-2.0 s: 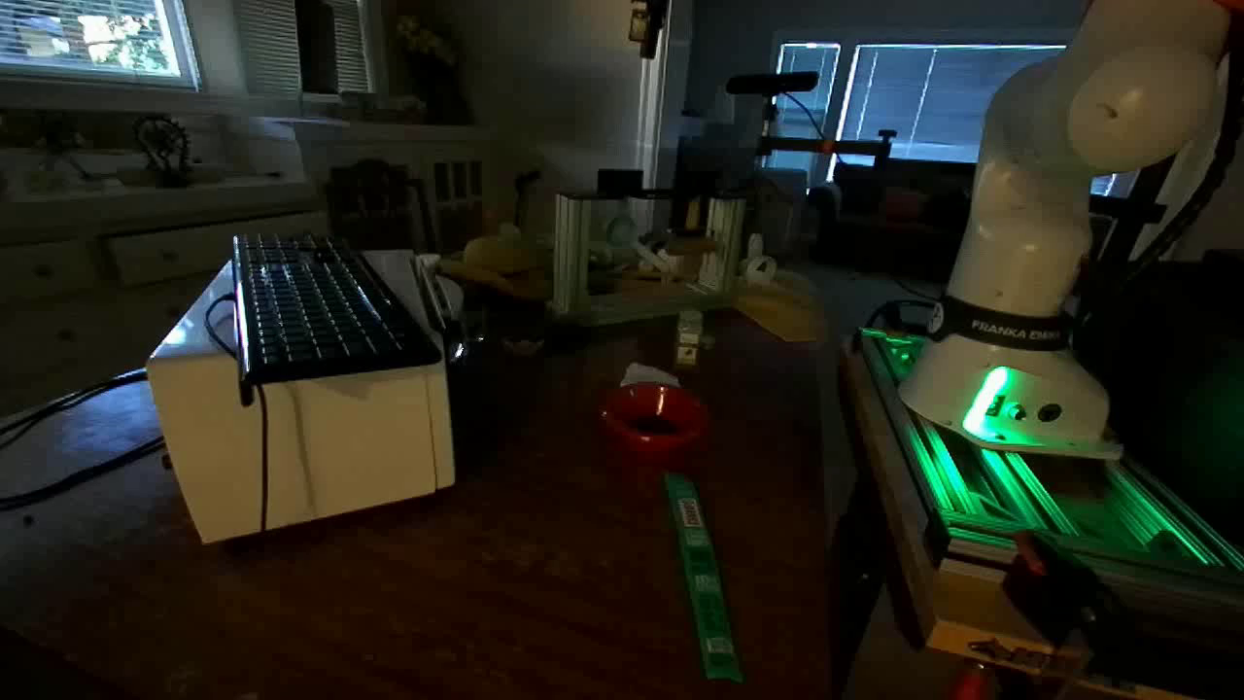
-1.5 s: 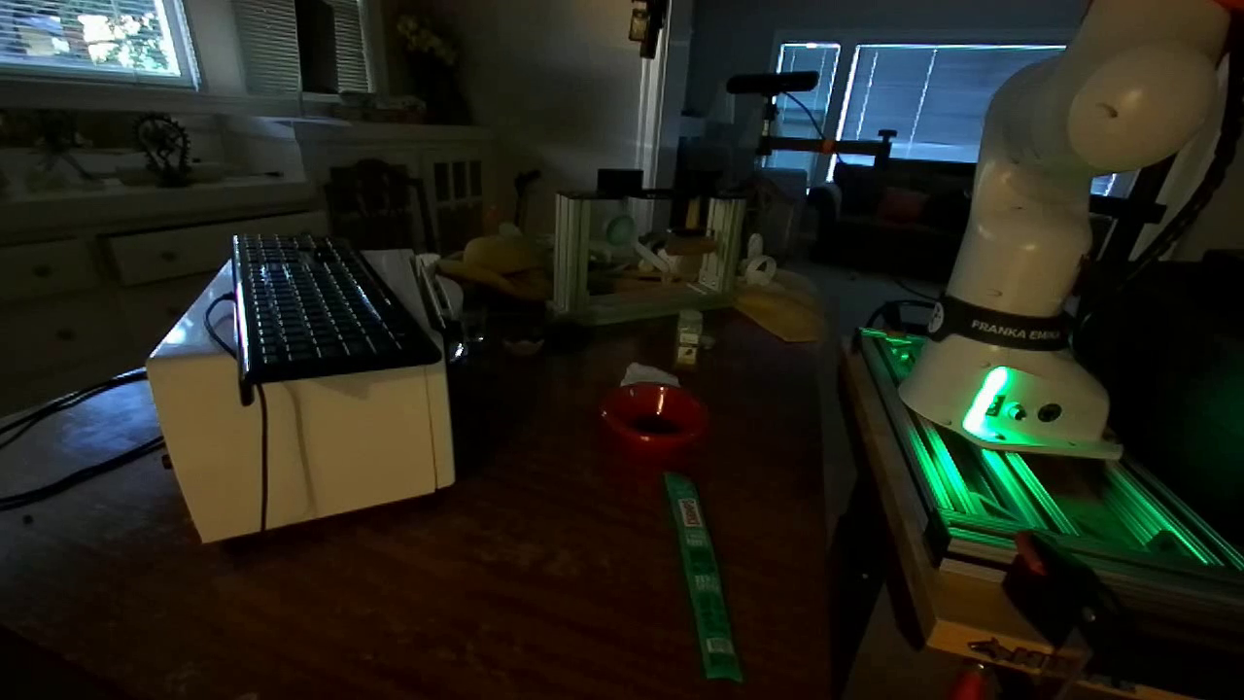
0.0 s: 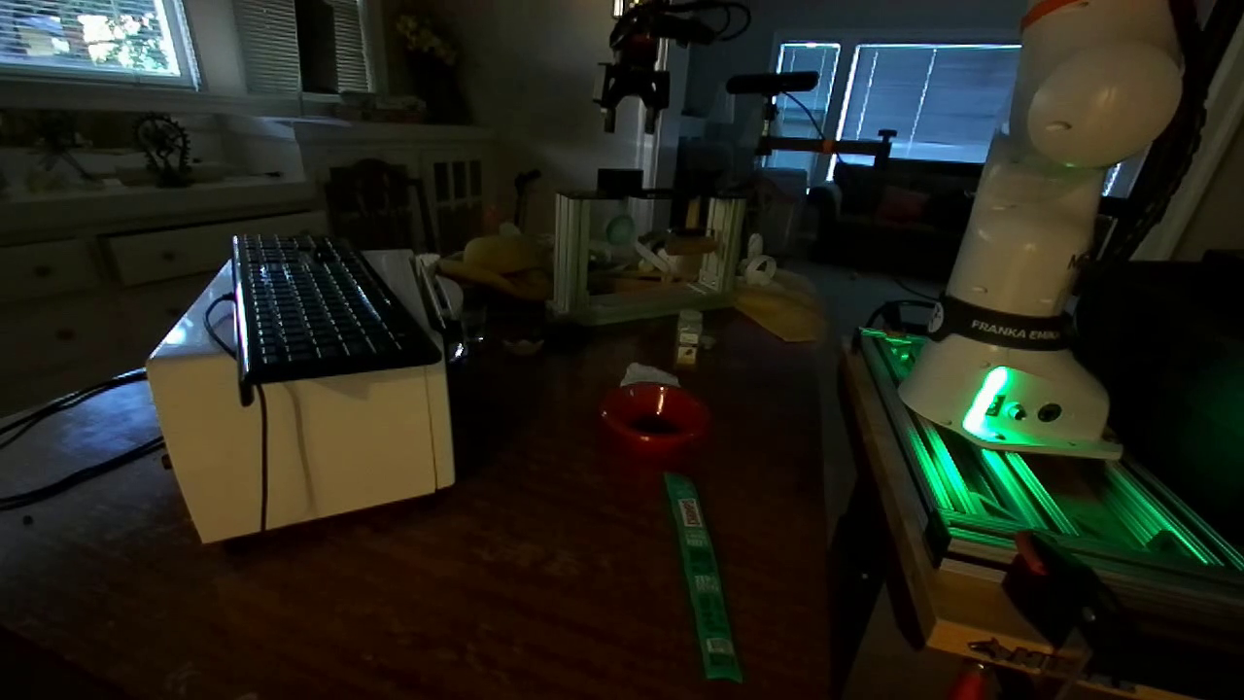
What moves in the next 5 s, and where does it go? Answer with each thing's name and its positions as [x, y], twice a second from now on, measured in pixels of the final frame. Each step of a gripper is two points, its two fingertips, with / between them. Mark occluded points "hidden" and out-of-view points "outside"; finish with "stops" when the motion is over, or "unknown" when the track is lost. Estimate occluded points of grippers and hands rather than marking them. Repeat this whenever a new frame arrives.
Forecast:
gripper: [648, 135]/[612, 134] [657, 147]/[621, 149] [661, 150]/[624, 152] [658, 156]/[621, 158] [652, 162]/[617, 163] [646, 167]/[615, 166] [642, 169]/[611, 169] [638, 173]/[610, 174] stops

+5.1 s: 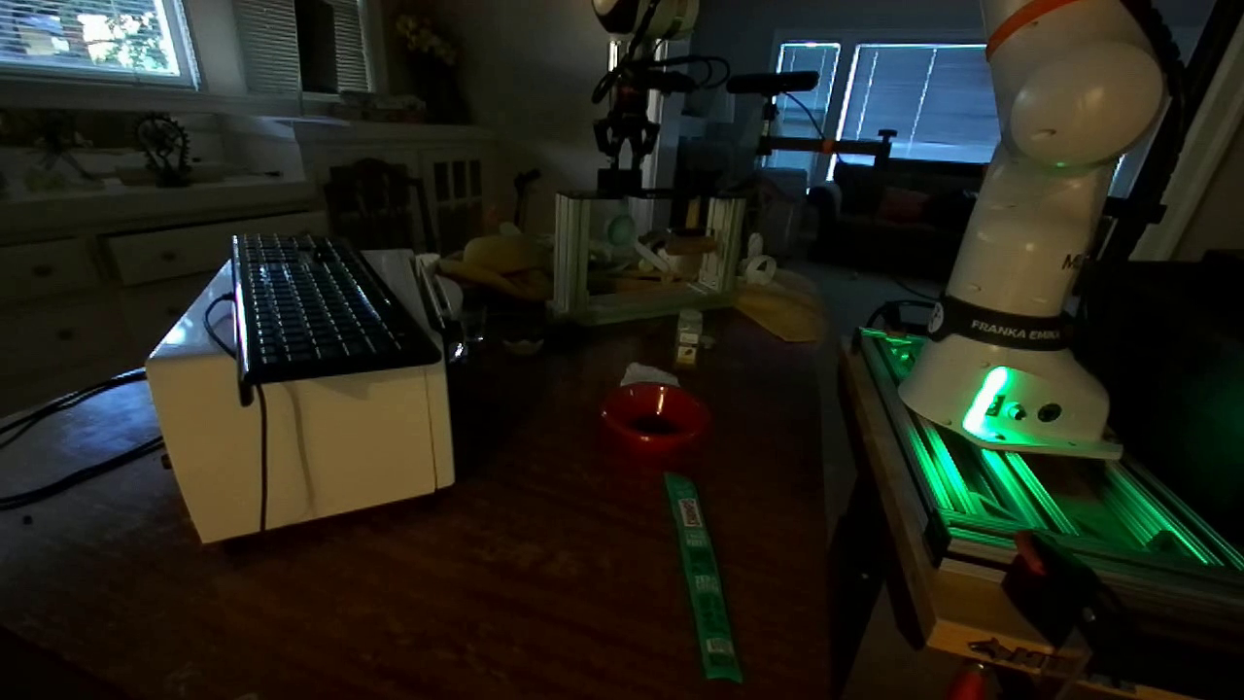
light blue ladle with black grip: [620, 206] [620, 206] [620, 206] [620, 206] [621, 203] [622, 198] [625, 192] [632, 189] [640, 183] stops
gripper: [634, 177]/[616, 178] [634, 177]/[616, 178] [635, 183]/[616, 183] [636, 187]/[616, 188] [634, 189]/[616, 190] [634, 188]/[616, 189] [640, 172]/[621, 173] [649, 173]/[629, 173] [661, 168]/[641, 168] [662, 153]/[644, 151] [656, 159]/[643, 156]

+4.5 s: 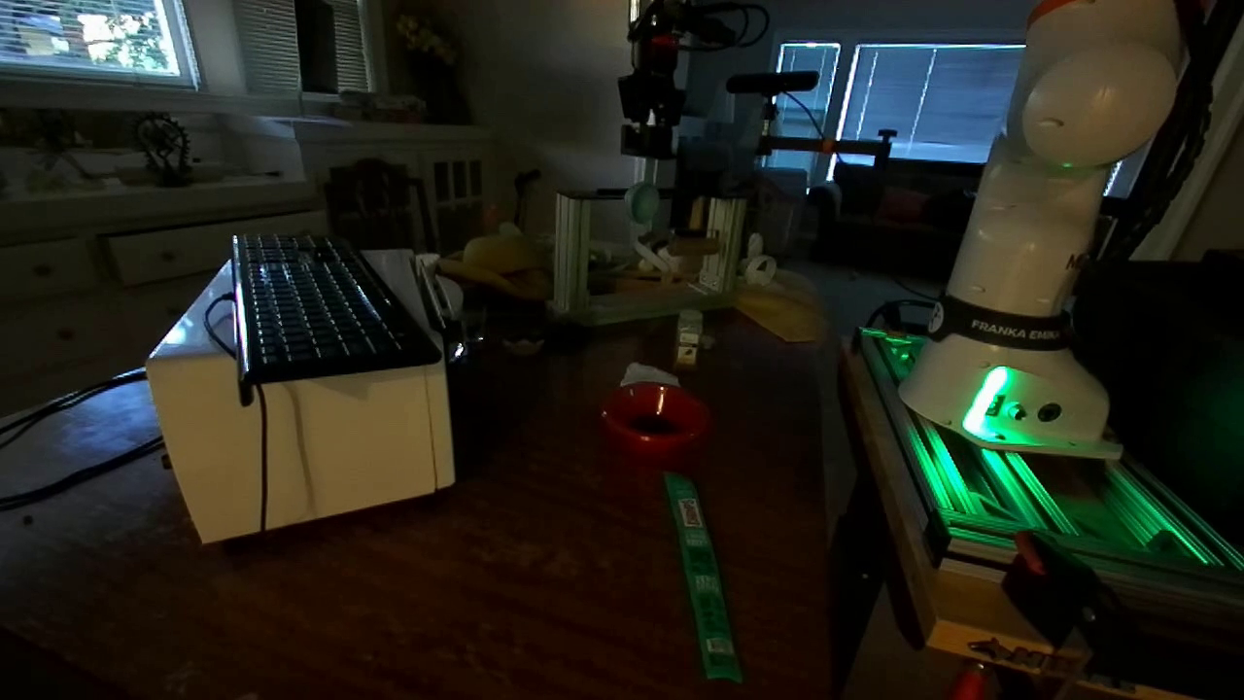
light blue ladle with black grip: [645, 171] [643, 174] [640, 179] [633, 203] [648, 250] [655, 275] [662, 300] [664, 330] [655, 353] [651, 365] [648, 376]
gripper: [661, 153]/[643, 151] [657, 159]/[644, 156] [658, 159]/[645, 155] [650, 179]/[642, 177] [662, 227]/[659, 230] [672, 260]/[671, 266] [672, 265]/[671, 271] [677, 298]/[676, 305] [664, 322]/[662, 331] [657, 343]/[654, 355] [657, 350]/[654, 362]

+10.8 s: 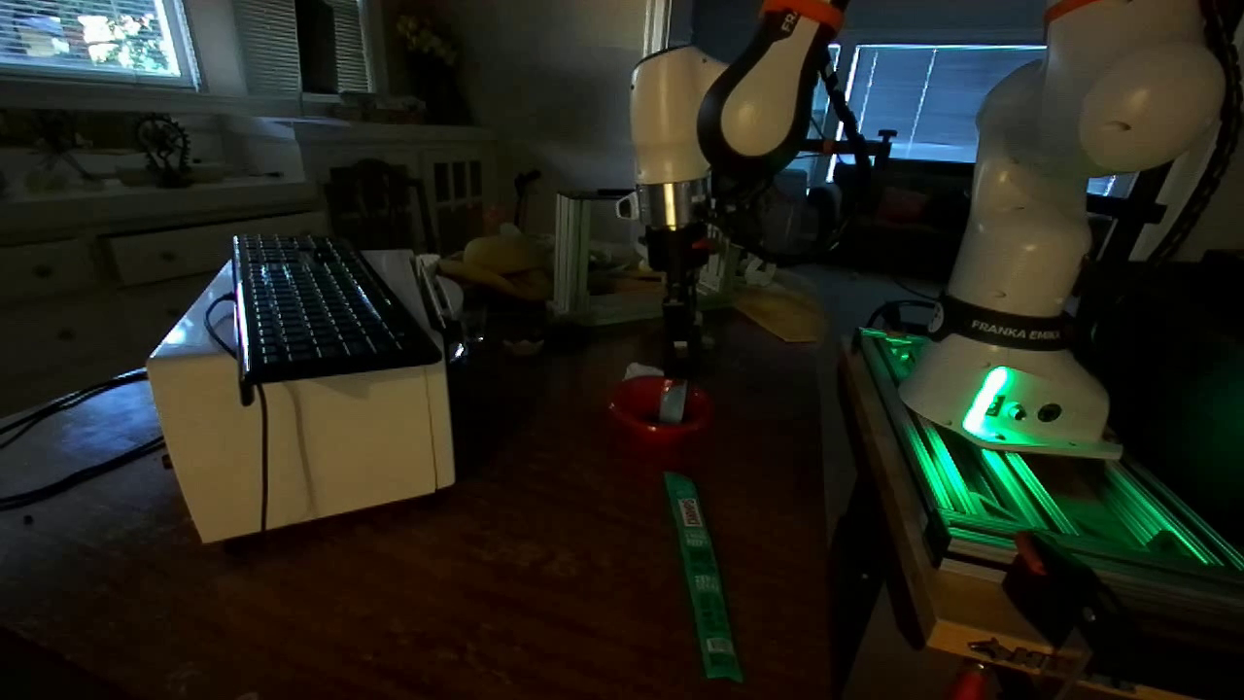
light blue ladle with black grip: [676, 377] [663, 376] [649, 375] [655, 364] [678, 367] [675, 376] [659, 375] [666, 370] [680, 379] [660, 377] [653, 373]
gripper: [685, 350]/[683, 363] [677, 354]/[674, 366] [661, 351]/[655, 363] [665, 341]/[660, 355] [685, 340]/[682, 355] [687, 352]/[683, 365] [669, 349]/[663, 361] [676, 339]/[671, 353] [688, 353]/[684, 366] [670, 351]/[663, 363] [666, 348]/[659, 359]

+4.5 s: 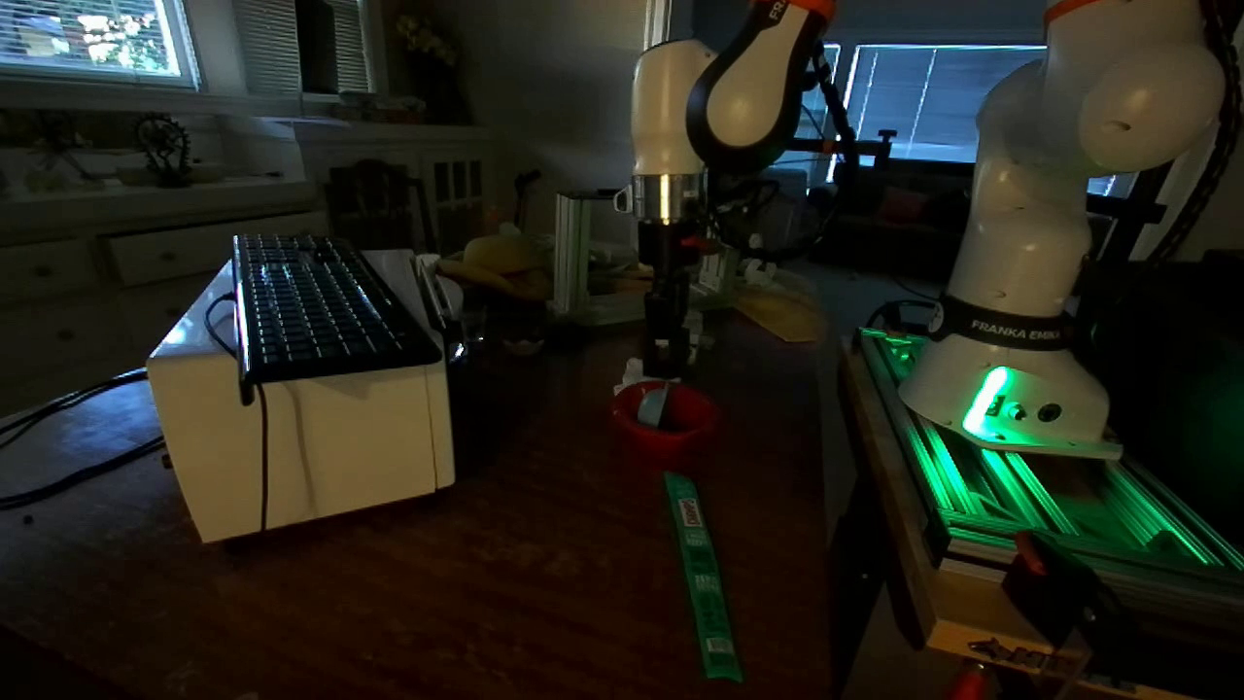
light blue ladle with black grip: [661, 377] [654, 374] [639, 358] [624, 341] [610, 326] [605, 321] [605, 329] [609, 340] [612, 343] [621, 346] [638, 350]
gripper: [672, 352]/[665, 364] [666, 348]/[658, 360] [661, 341]/[654, 353] [637, 317]/[630, 328] [628, 294]/[619, 307] [624, 288]/[614, 302] [625, 297]/[616, 311] [628, 309]/[618, 324] [633, 311]/[619, 326] [645, 315]/[628, 331] [665, 312]/[644, 330]

